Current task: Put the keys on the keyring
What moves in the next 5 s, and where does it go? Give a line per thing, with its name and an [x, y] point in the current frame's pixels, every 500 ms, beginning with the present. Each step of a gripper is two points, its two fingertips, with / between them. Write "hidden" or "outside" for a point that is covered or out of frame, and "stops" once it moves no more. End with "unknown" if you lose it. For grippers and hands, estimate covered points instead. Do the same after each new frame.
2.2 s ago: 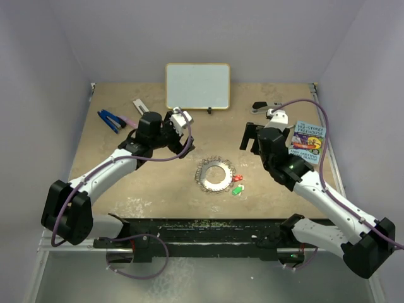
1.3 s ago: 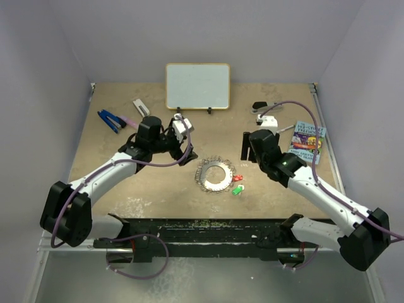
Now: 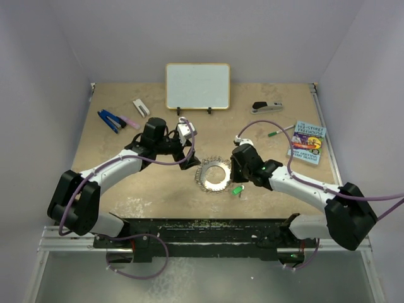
robot's right gripper: [231, 177]/[233, 177] [230, 181]/[232, 181] [231, 182]/[233, 182] [230, 182]/[232, 182] [229, 183]/[229, 183] [227, 184]/[227, 184] [224, 183]/[226, 183] [221, 185]/[224, 185] [221, 187]/[224, 187] stops

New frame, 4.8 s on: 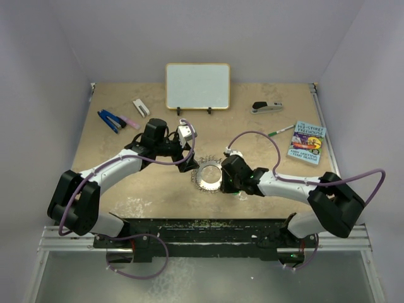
metal disc with keyrings: [211, 174] [210, 174] [213, 177] [214, 173] [211, 170] [210, 173] [211, 174] [205, 177] [204, 175] [203, 179] [207, 178]
key with red tag: hidden hidden hidden [231, 179] [225, 174] hidden [231, 176] [222, 176] hidden [220, 175] [229, 178]
robot's left gripper: [192, 149]/[199, 166] [192, 149]/[199, 166] [198, 139]/[204, 159] [203, 140]/[209, 161] [208, 143]/[211, 164] [208, 146]/[210, 169] [204, 144]/[206, 167] [210, 148]/[209, 172] [211, 151]/[209, 174] [213, 151]/[211, 175] [215, 152]/[213, 175]
robot's right gripper: [221, 189]/[222, 189] [220, 188]/[220, 188] [220, 175]/[220, 175] [217, 162]/[217, 162] [212, 162]/[212, 162] [211, 163]/[211, 163] [212, 164]/[212, 164] [211, 164]/[211, 164] stops

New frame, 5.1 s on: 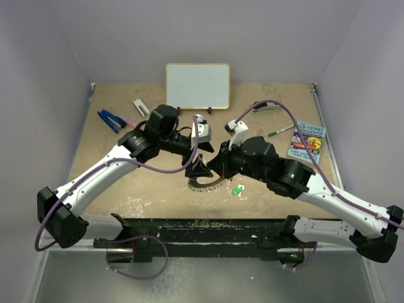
metal disc with keyrings: [208, 177] [203, 176] [200, 174] [206, 176] [204, 179] [203, 182] [202, 181] [202, 179] [204, 177] stops
key with red tag: [230, 179] [226, 180] [221, 179] [227, 184] hidden hidden hidden [225, 182] [226, 183] [229, 184] [227, 190]
robot's left gripper: [215, 152]/[214, 175] [214, 154]/[213, 174] [212, 161]/[210, 178] [210, 162]/[207, 178] [208, 155]/[203, 180] [213, 149]/[210, 173] [212, 148]/[211, 172] [210, 152]/[209, 171] [210, 157]/[209, 171] [210, 160]/[208, 172] [210, 162]/[206, 176]

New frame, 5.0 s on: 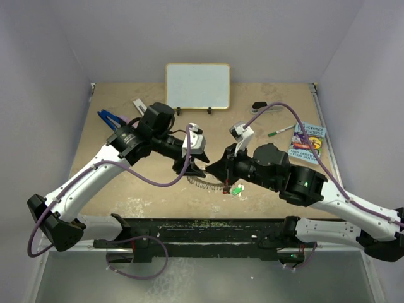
metal disc with keyrings: [206, 179] [207, 180] [208, 179] [206, 181] [205, 183] [204, 178] [202, 172] [200, 162] [205, 152] [210, 143] [210, 140]
key with red tag: [227, 190] [225, 190] [225, 189] [225, 193] [225, 191] [223, 186] [217, 179] [212, 172] [218, 166] [225, 159] [222, 153]
robot's left gripper: [210, 162]/[206, 176] [209, 164]/[206, 175] [209, 168]/[206, 176] [206, 175]/[205, 177] [204, 177]/[204, 177] [202, 172]/[202, 173] [199, 173]/[199, 173] [197, 161]/[196, 162] [200, 158]/[200, 158] [204, 153]/[204, 153] [204, 150]/[204, 150]
robot's right gripper: [207, 167]/[207, 167] [204, 169]/[204, 169] [204, 169]/[204, 169] [202, 170]/[202, 170] [200, 172]/[200, 172] [218, 161]/[222, 158] [219, 166]/[236, 158] [213, 172]/[232, 167] [235, 164]/[249, 164] [234, 164]/[248, 163] [233, 162]/[246, 161]

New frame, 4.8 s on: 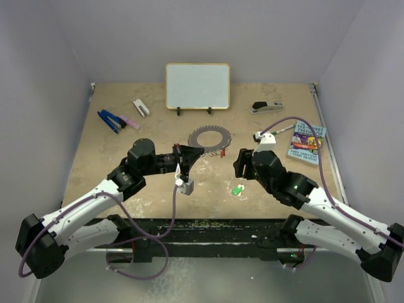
metal disc with keyrings: [210, 140] [210, 141] [209, 143] [207, 154] [204, 161] [203, 160] [206, 161] [206, 162] [205, 164] [206, 169] [205, 172]
key with red tag: [223, 153] [222, 153] [221, 153] [221, 162] [222, 170] hidden [226, 172] [228, 171] [226, 172] hidden hidden
robot's left gripper: [204, 150]/[204, 151] [204, 149]/[204, 149] [205, 148]/[205, 149] [205, 153]/[205, 153] [206, 158]/[206, 158] [207, 158]/[207, 159] [208, 159]/[208, 159] [208, 157]/[208, 159] [210, 155]/[210, 158] [210, 158]/[210, 161] [211, 160]/[210, 164]
robot's right gripper: [234, 163]/[248, 162] [233, 162]/[246, 159] [226, 158]/[235, 152] [221, 156]/[227, 149] [212, 156]/[217, 149] [207, 159]/[211, 151] [206, 157]/[207, 154] [207, 155]/[207, 155] [209, 156]/[209, 156] [208, 161]/[208, 161] [209, 161]/[209, 161]

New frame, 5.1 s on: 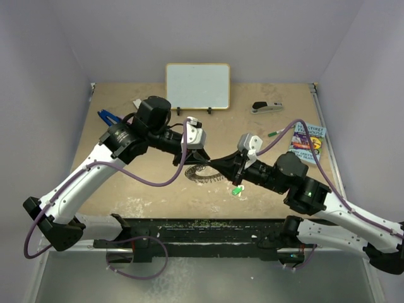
metal disc with keyrings: [205, 172] [206, 178] [208, 178] [209, 178] [211, 178] [213, 181] [222, 181] [228, 182] stops
key with red tag: hidden [215, 169] [216, 170] hidden hidden hidden hidden [234, 177] stops
robot's left gripper: [211, 160]/[210, 164] [211, 162]/[210, 166] [210, 162]/[209, 166] [212, 161]/[211, 164] [213, 165]/[212, 165] [210, 162]/[210, 163] [203, 155]/[203, 155] [189, 129]/[197, 151] [184, 127]/[193, 150] [182, 129]/[191, 152] [182, 131]/[191, 154]
robot's right gripper: [209, 161]/[209, 161] [209, 162]/[209, 162] [212, 161]/[212, 161] [212, 161]/[212, 161] [212, 162]/[212, 162] [213, 166]/[216, 161] [217, 162]/[222, 158] [242, 160]/[253, 161] [234, 160]/[241, 162] [227, 152]/[232, 153] [213, 161]/[218, 160]

